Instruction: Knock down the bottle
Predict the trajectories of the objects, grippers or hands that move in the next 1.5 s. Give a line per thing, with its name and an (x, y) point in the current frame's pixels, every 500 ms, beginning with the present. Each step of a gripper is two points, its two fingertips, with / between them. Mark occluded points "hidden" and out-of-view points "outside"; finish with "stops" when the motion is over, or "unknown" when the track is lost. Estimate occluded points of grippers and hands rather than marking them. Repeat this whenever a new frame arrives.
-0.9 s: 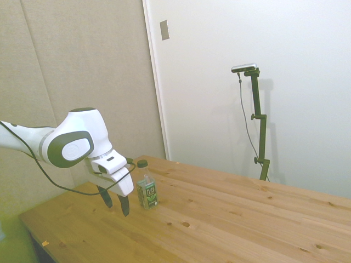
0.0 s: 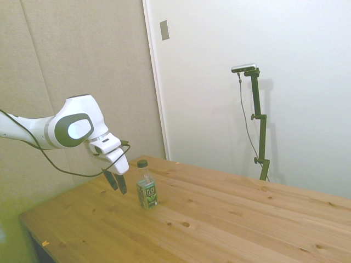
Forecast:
clear plastic bottle with green label: (147, 187) (147, 187) (154, 184) (174, 188)
gripper: (124, 190)/(116, 186) (132, 179)/(129, 177) (142, 169)/(142, 169) (171, 163)/(171, 163)

